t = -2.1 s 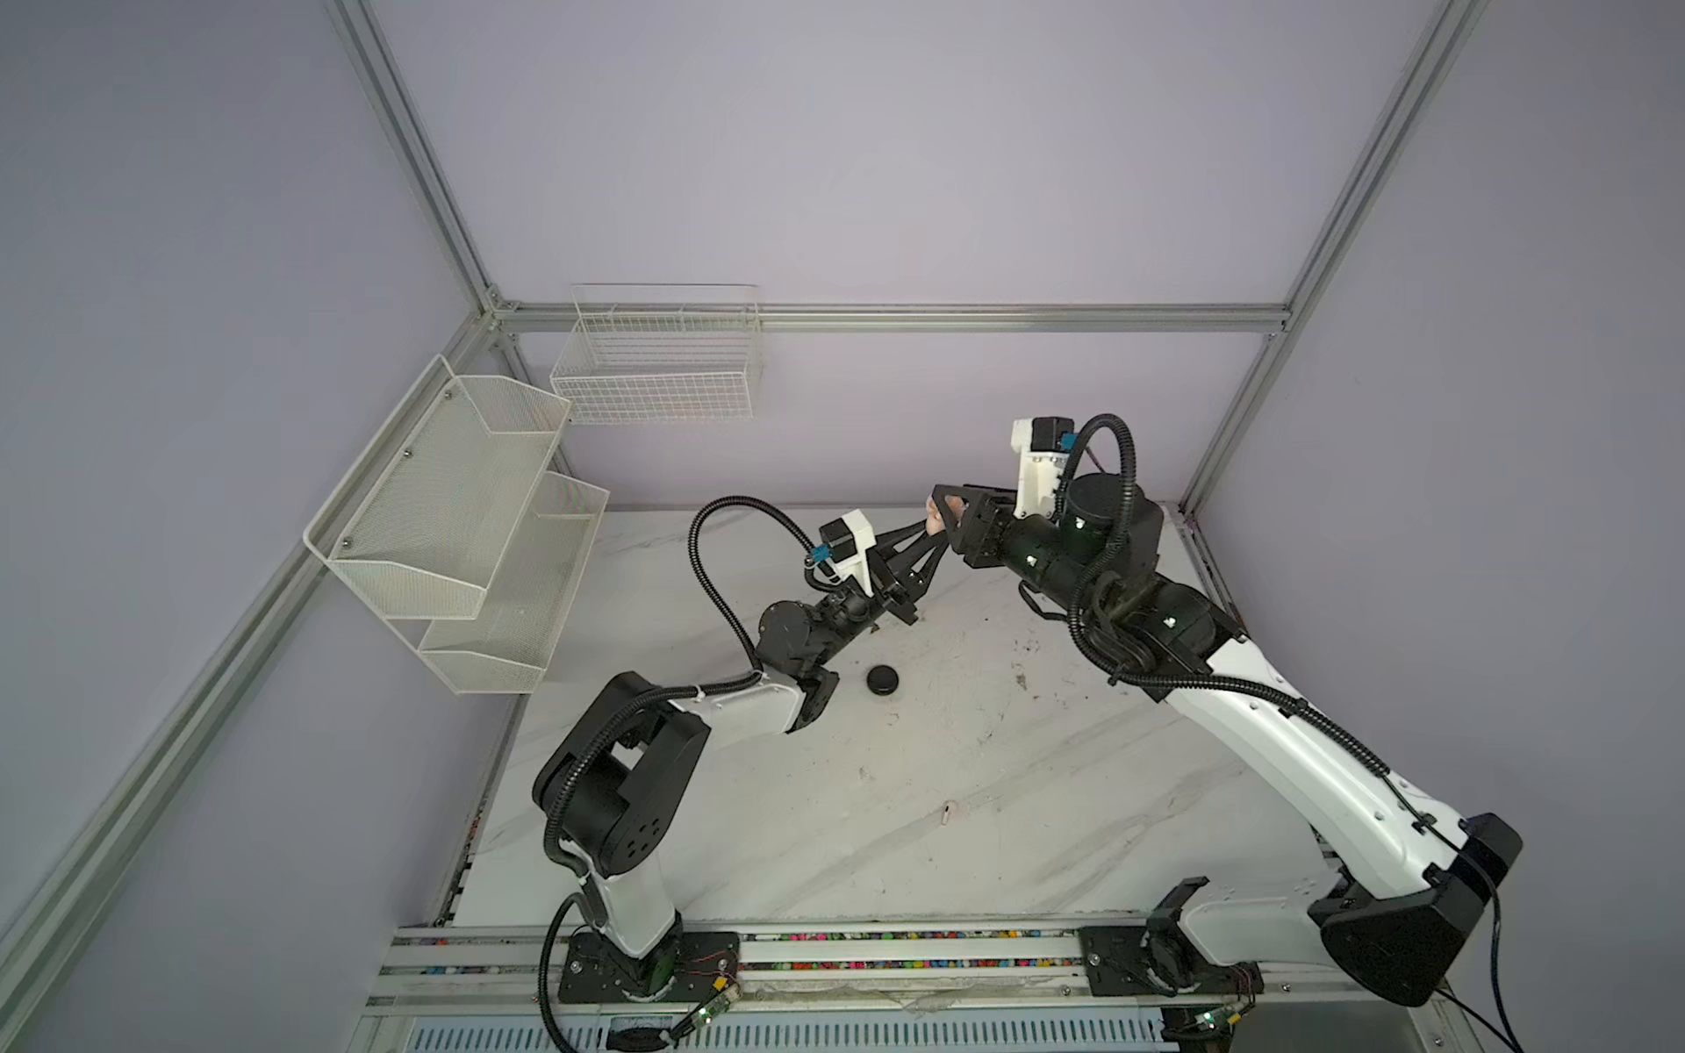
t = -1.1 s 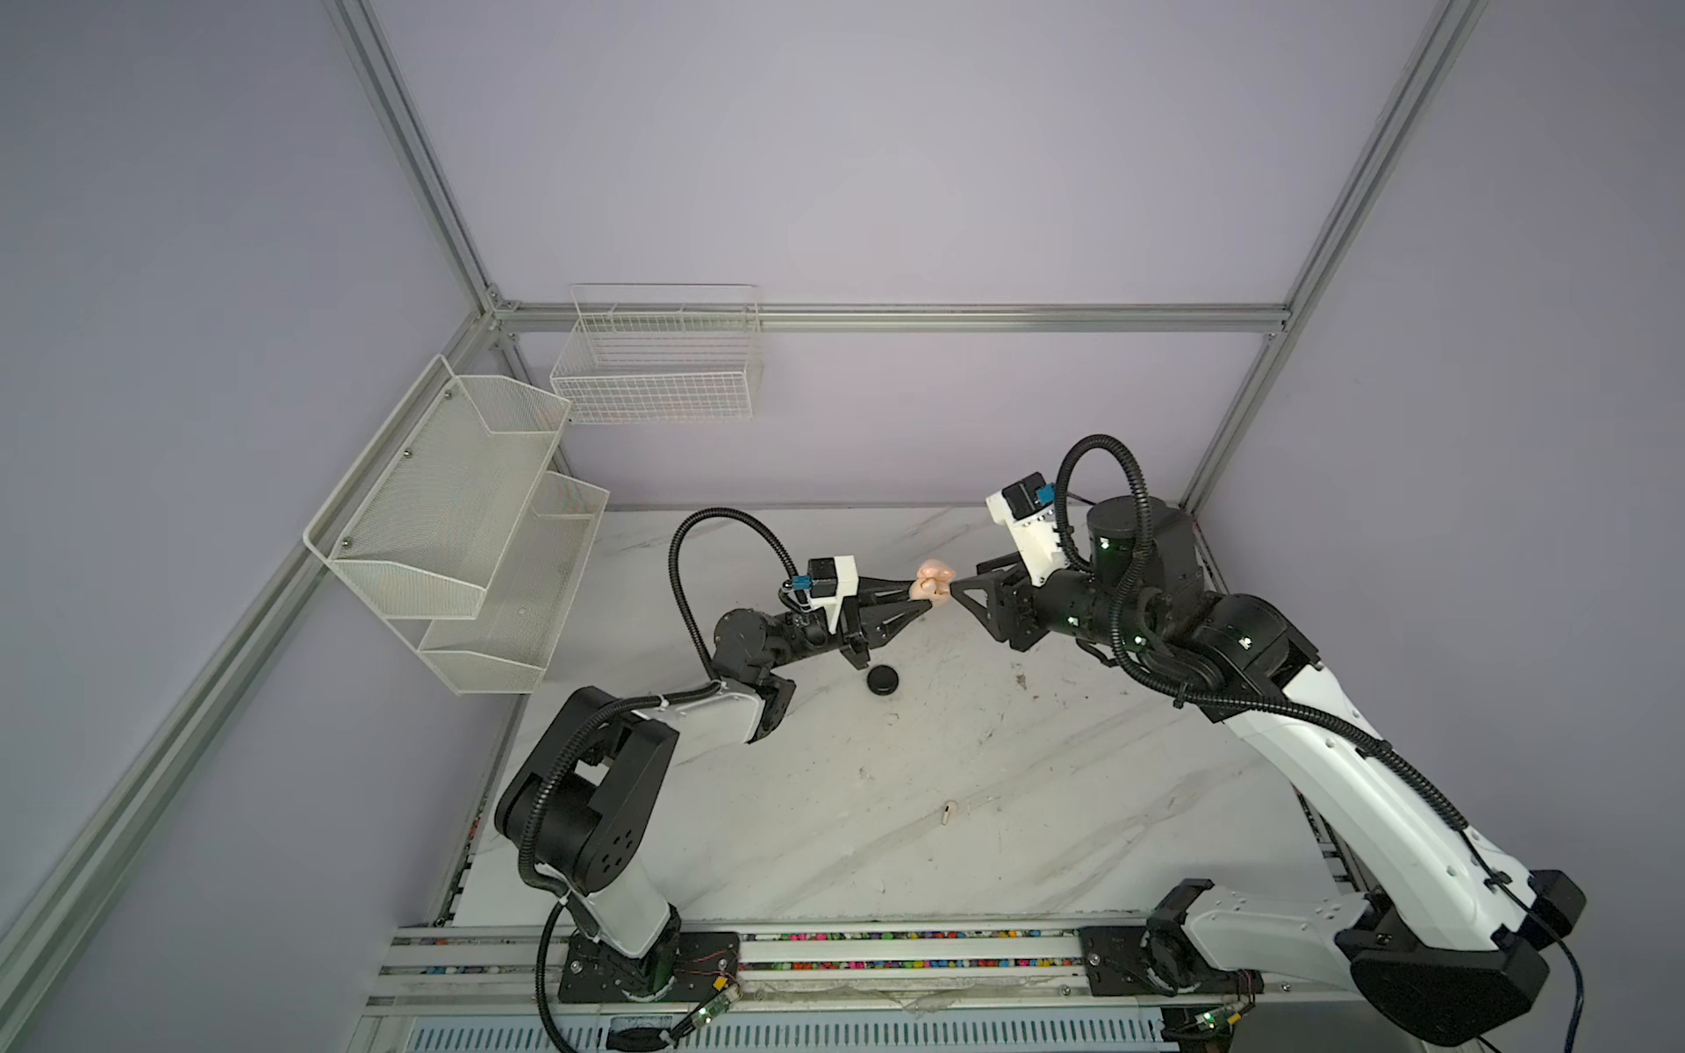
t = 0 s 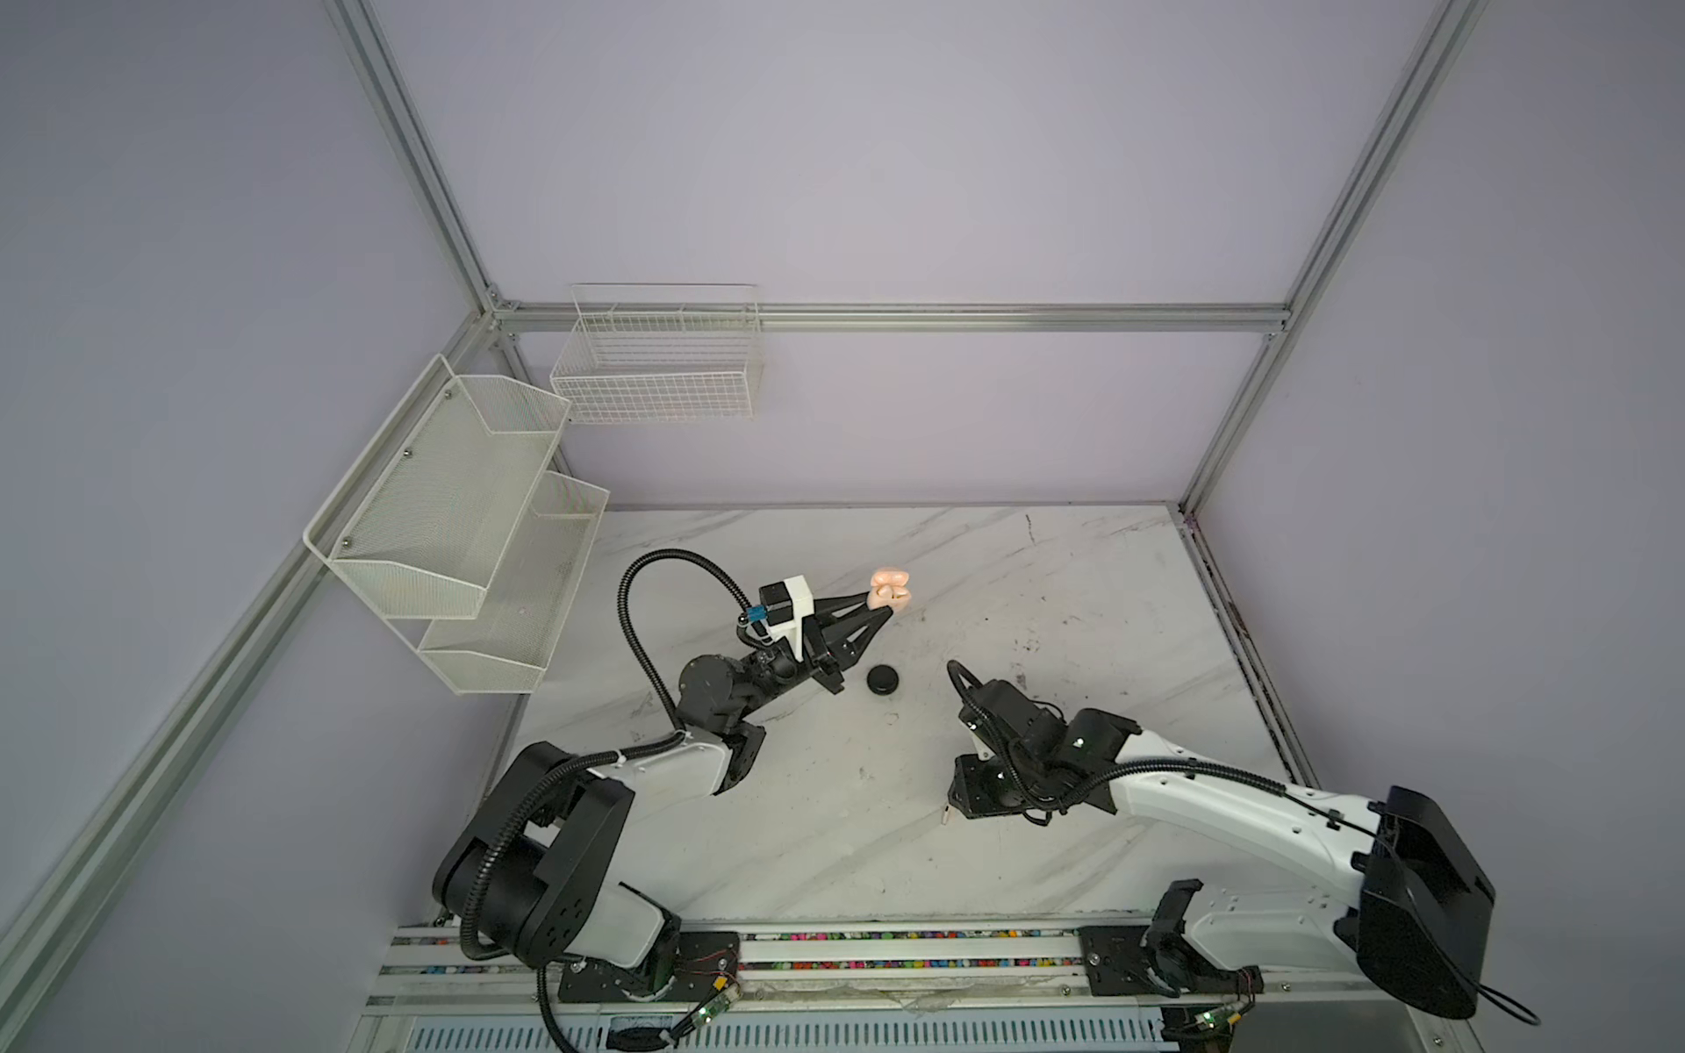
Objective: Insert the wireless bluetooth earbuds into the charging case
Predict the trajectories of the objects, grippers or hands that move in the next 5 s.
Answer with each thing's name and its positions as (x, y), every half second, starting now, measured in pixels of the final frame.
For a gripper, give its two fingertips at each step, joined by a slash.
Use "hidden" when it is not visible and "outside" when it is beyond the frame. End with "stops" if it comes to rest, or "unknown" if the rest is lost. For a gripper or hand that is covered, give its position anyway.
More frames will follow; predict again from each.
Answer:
robot's right gripper: (952, 796)/(971, 795) (942, 809)/(969, 811) (934, 804)/(958, 805) (929, 808)/(951, 808) (922, 811)/(940, 810) (921, 808)/(936, 807) (921, 811)/(937, 809) (918, 813)/(934, 809) (920, 812)/(934, 809) (930, 803)/(942, 800) (954, 756)/(967, 756)

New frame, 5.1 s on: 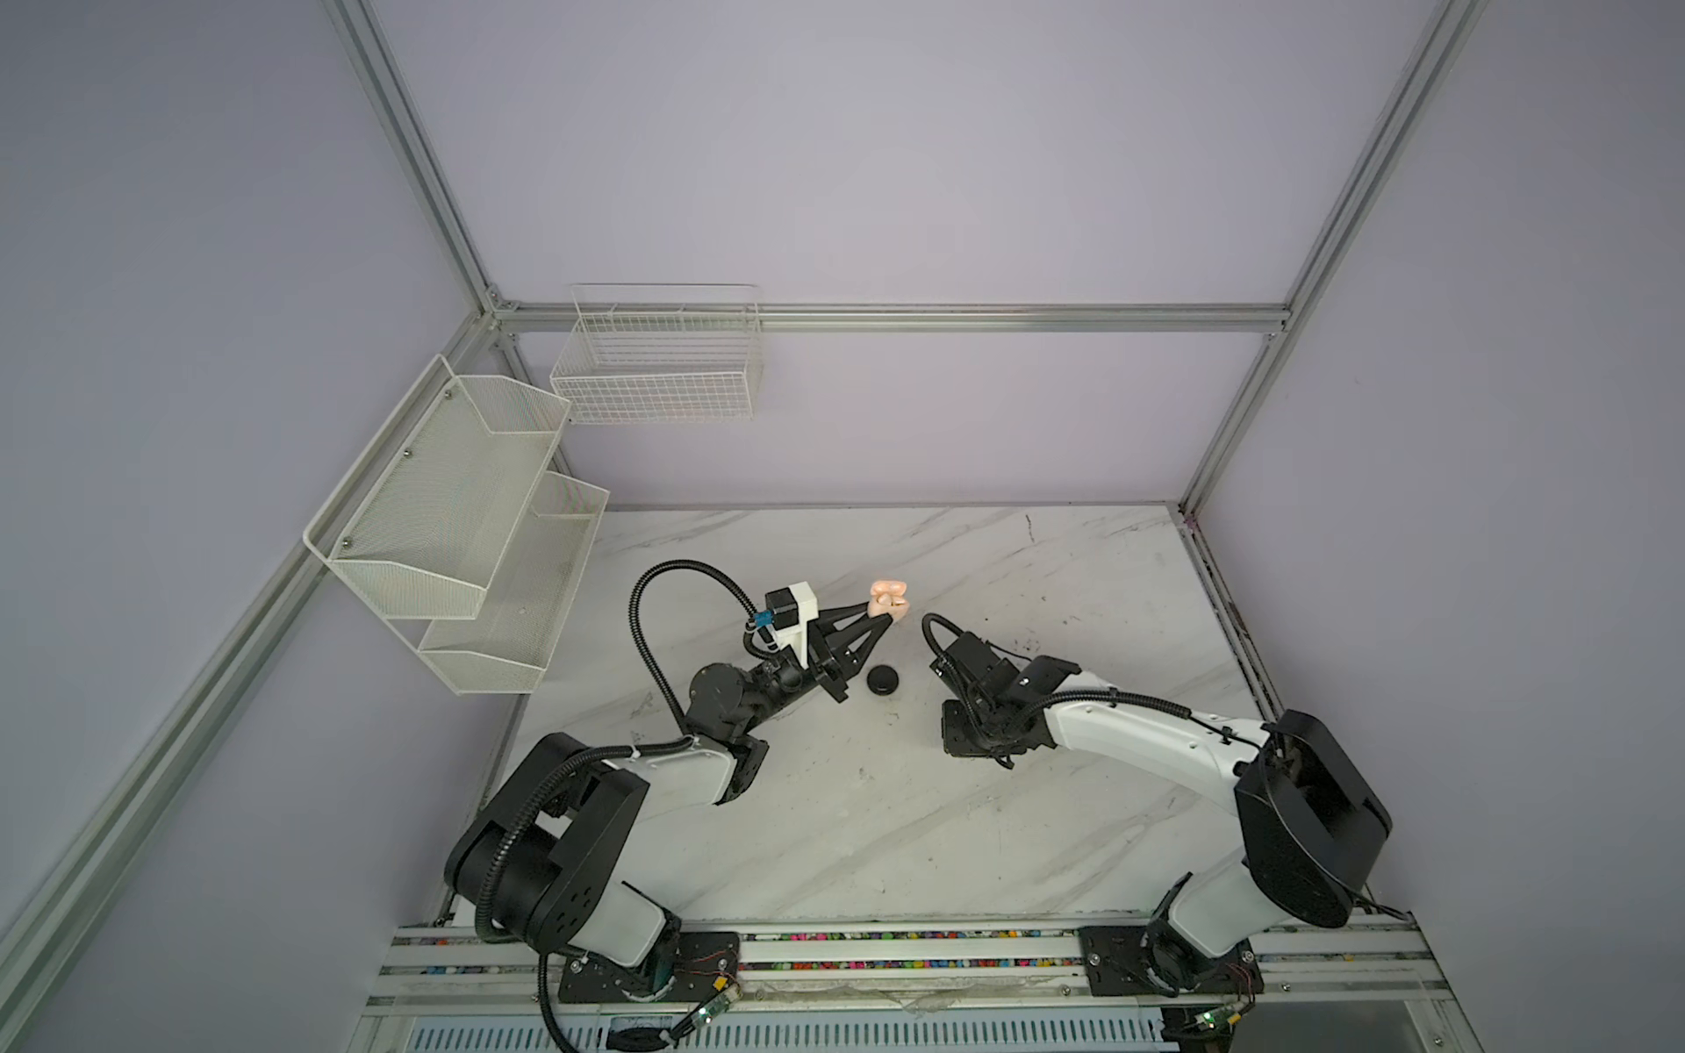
pink round charging case: (887, 598) (895, 563) (906, 533) (913, 525) stops
pink earbud: (879, 598) (887, 563) (898, 535) (906, 527) stops
robot's left gripper: (882, 606)/(889, 617) (890, 572)/(898, 582) (901, 541)/(909, 551) (916, 528)/(925, 539) stops
robot's right gripper: (958, 738)/(970, 738) (965, 609)/(976, 612) (962, 496)/(971, 500) (961, 476)/(968, 481) (934, 485)/(942, 491) (939, 491)/(947, 497) (939, 498)/(947, 504) (937, 499)/(944, 505) (931, 507)/(939, 514) (932, 506)/(946, 517) (939, 495)/(965, 509)

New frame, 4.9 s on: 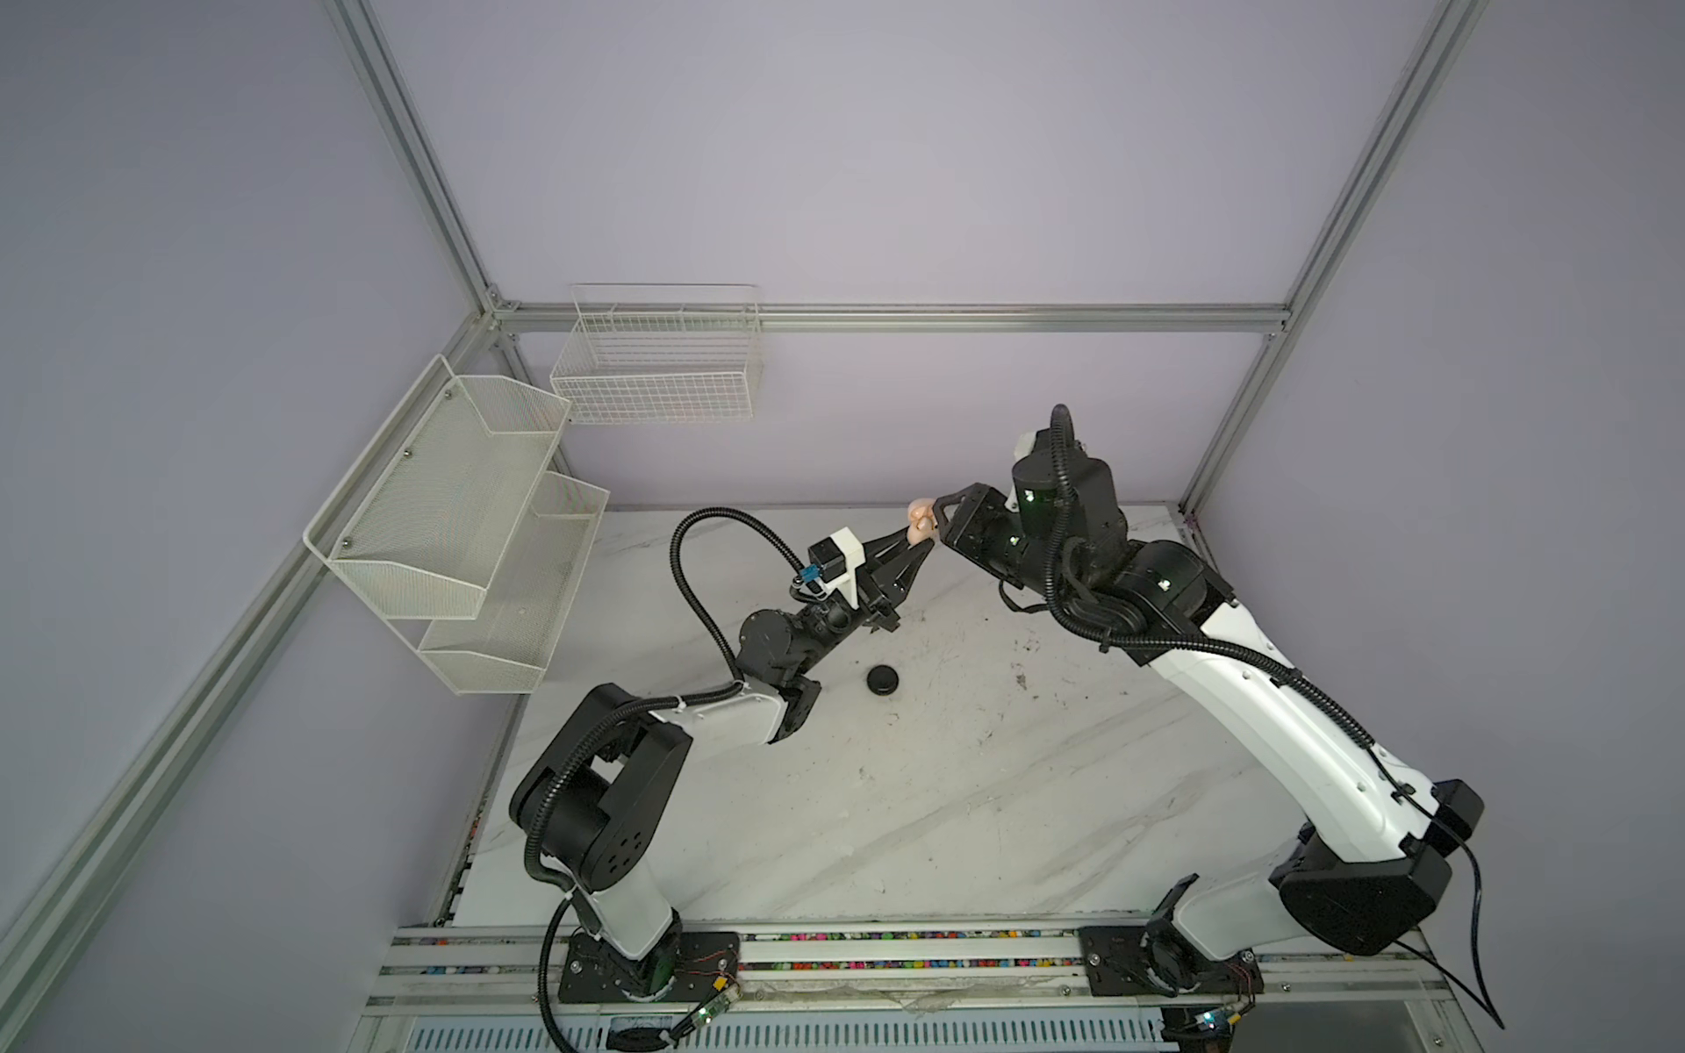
pink round charging case: (924, 519) (933, 545) (940, 591) (942, 601) (934, 602) (930, 598) stops
robot's left gripper: (921, 529)/(931, 540) (927, 555)/(935, 569) (935, 600)/(939, 615) (933, 604)/(936, 619) (930, 600)/(934, 615) (925, 597)/(928, 610) stops
robot's right gripper: (936, 504)/(958, 519) (936, 510)/(982, 499) (912, 598)/(946, 572) (915, 602)/(941, 581) (929, 610)/(953, 589) (964, 653)/(984, 622) (952, 642)/(961, 607) (952, 612)/(955, 573) (940, 603)/(940, 569) (928, 606)/(926, 580) (927, 599)/(926, 584)

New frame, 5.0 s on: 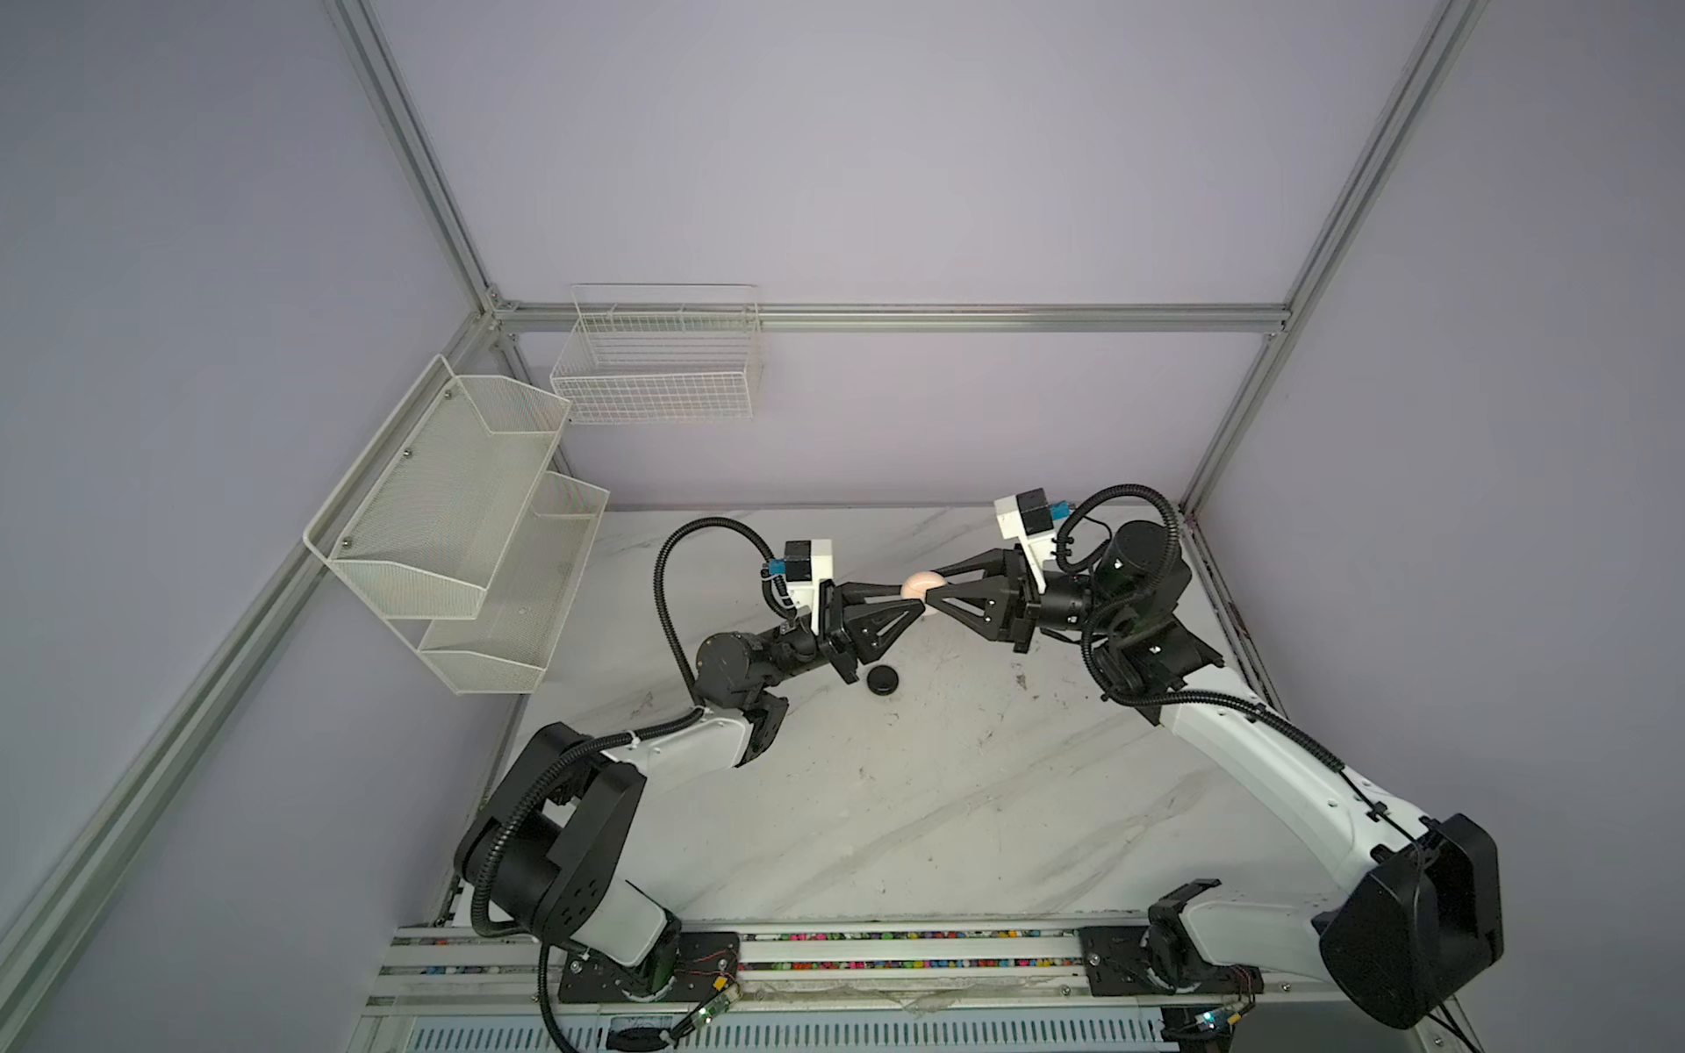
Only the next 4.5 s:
pink round charging case: (924, 590) (925, 591) (931, 615) (900, 727) (891, 743) stops
robot's left gripper: (919, 592)/(921, 604) (917, 582)/(921, 604) (858, 586)/(877, 611) (837, 603)/(859, 622) (833, 602)/(856, 620) (830, 601)/(854, 619) (828, 600)/(851, 618) (813, 609)/(842, 627) (682, 652)/(748, 650) (658, 649)/(722, 652)
robot's right gripper: (927, 599)/(926, 584) (926, 598)/(926, 585) (933, 609)/(937, 603) (896, 723)/(903, 722) (888, 739)/(895, 739) (884, 737)/(893, 736) (883, 729)/(899, 729) (902, 701)/(929, 698) (1012, 615)/(1062, 609) (1070, 607)/(1131, 610)

